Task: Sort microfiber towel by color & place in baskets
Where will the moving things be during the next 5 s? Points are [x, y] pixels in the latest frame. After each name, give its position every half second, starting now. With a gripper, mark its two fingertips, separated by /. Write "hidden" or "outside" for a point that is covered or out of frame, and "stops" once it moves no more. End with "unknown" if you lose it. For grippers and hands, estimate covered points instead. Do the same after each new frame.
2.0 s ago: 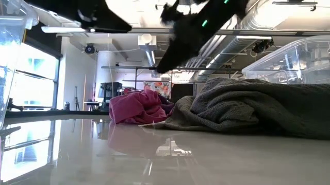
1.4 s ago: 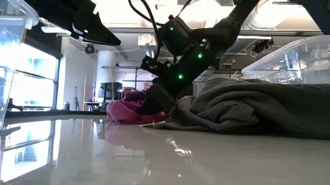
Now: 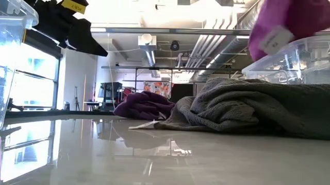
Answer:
pink towel: [291, 23] [312, 82] [310, 90] [308, 95] stops
large gray towel: [253, 108] [253, 108] [253, 108] [253, 108] [253, 108] [253, 108] [235, 93] [162, 47] [211, 26] [235, 16] [243, 12]
robot's left gripper: [102, 52]/[107, 54] [102, 52]/[107, 53] [116, 40]/[119, 39] [123, 32]/[126, 31] [126, 33]/[127, 31] [126, 34]/[128, 32] [127, 36]/[129, 34] [127, 36]/[129, 34] stops
robot's right gripper: outside [322, 62]/[322, 62] [303, 51]/[305, 54] [252, 10]/[252, 19] [202, 33]/[199, 41] [220, 103]/[218, 102] [212, 112]/[212, 112] outside outside outside outside

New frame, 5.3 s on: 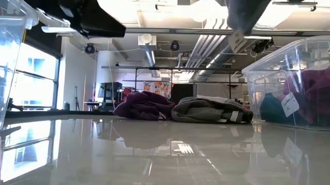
large gray towel: [247, 10] [268, 16] [273, 16] [267, 24] [295, 21] [295, 42] [294, 66] [294, 77] [294, 77] [293, 76] [292, 75]
robot's left gripper: [125, 35]/[126, 31] [180, 13]/[181, 9] [209, 8]/[210, 5] [210, 7]/[210, 4] [209, 11]/[209, 8] [208, 15]/[208, 12] [208, 15]/[208, 12] [209, 12]/[209, 9] [209, 12]/[209, 9] [173, 30]/[174, 29] [163, 15]/[163, 14]
robot's right gripper: outside outside outside outside outside outside [280, 9]/[279, 10] [290, 50]/[288, 50] [280, 29]/[279, 33] [299, 65]/[299, 65] [299, 87]/[299, 87]

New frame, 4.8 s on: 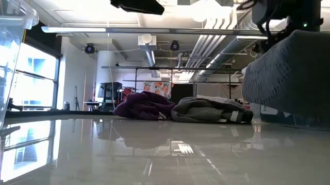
large gray towel: [292, 75] [292, 75] [292, 75] [292, 75] [292, 75] [292, 75] [292, 75] [292, 73] [292, 58] [282, 46] [285, 50]
robot's left gripper: [163, 15]/[164, 14] [161, 15]/[161, 14] [149, 40]/[149, 41] [143, 53]/[142, 54] [147, 47]/[147, 47] [147, 47]/[146, 47] [146, 45]/[146, 45] [147, 45]/[146, 45] [148, 43]/[147, 43] [148, 42]/[148, 42] [149, 39]/[149, 39]
robot's right gripper: [299, 90]/[299, 90] [290, 53]/[289, 55] outside outside/[327, 31] outside outside outside outside outside outside [268, 4]/[268, 4]

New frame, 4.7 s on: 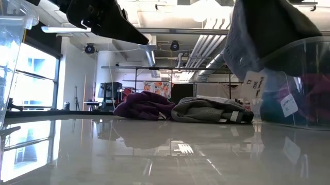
large gray towel: [276, 42] [291, 55] [293, 60] [293, 57] [293, 59] [293, 62] [294, 64] [295, 67] [295, 68] stops
robot's left gripper: [148, 42]/[148, 42] [149, 39]/[148, 39] [150, 38]/[149, 38] [149, 38]/[149, 38] [149, 38]/[149, 38] [150, 40]/[150, 40] [152, 36]/[152, 36] [153, 36]/[152, 35] [153, 36]/[152, 35] [153, 35]/[152, 34] [154, 33]/[153, 32]
robot's right gripper: outside [284, 28]/[284, 28] [305, 57]/[307, 57] [293, 18]/[295, 21] [292, 30]/[293, 31] [298, 33]/[302, 37] outside/[295, 8] [290, 69]/[292, 69] [292, 76]/[295, 75] [291, 36]/[296, 39] [309, 75]/[309, 75]

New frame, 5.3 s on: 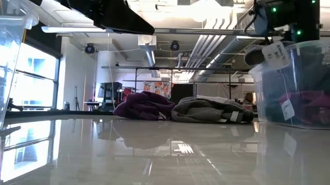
large gray towel: [296, 71] [295, 70] [295, 70] [300, 82] [300, 80] [300, 80] [297, 79] stops
robot's left gripper: [154, 32]/[154, 31] [154, 32]/[154, 31] [154, 31]/[153, 30] [155, 29]/[154, 28] [157, 25]/[157, 23] [164, 27]/[163, 25] [165, 29]/[164, 28] [166, 26]/[165, 24] [167, 22]/[166, 20] stops
robot's right gripper: [304, 87]/[304, 87] [273, 41]/[273, 41] [271, 50]/[271, 50] [298, 88]/[298, 88] [285, 47]/[285, 47] [298, 72]/[298, 72] [294, 95]/[294, 95] [274, 56]/[274, 56] [294, 74]/[294, 74] [300, 101]/[300, 101] [288, 71]/[288, 71]

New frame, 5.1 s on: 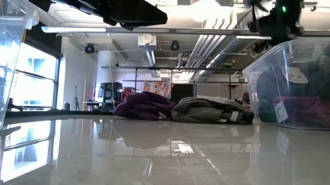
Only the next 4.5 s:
large gray towel: [296, 78] [297, 78] [299, 77] [300, 77] [300, 77] [300, 77] [300, 77] [300, 77] [300, 80] [301, 88]
small gray towel: [211, 110] [211, 110] [211, 110] [211, 110] [212, 112] [210, 112] [215, 79] [262, 29] [300, 57] [308, 75]
robot's left gripper: [167, 21]/[167, 19] [167, 21]/[167, 19] [167, 21]/[167, 19] [164, 29]/[164, 27] [137, 59]/[138, 60] [155, 51]/[156, 52] [132, 42]/[132, 43] [130, 43]/[131, 44] [137, 47]/[138, 48] [140, 44]/[140, 45]
robot's right gripper: [276, 65]/[276, 65] [247, 54]/[247, 54] [248, 43]/[248, 43] [197, 67]/[199, 67] [194, 110]/[199, 108] [198, 128]/[200, 127] [199, 77]/[200, 77] [261, 9]/[261, 9] [286, 53]/[287, 53] [306, 84]/[308, 84]

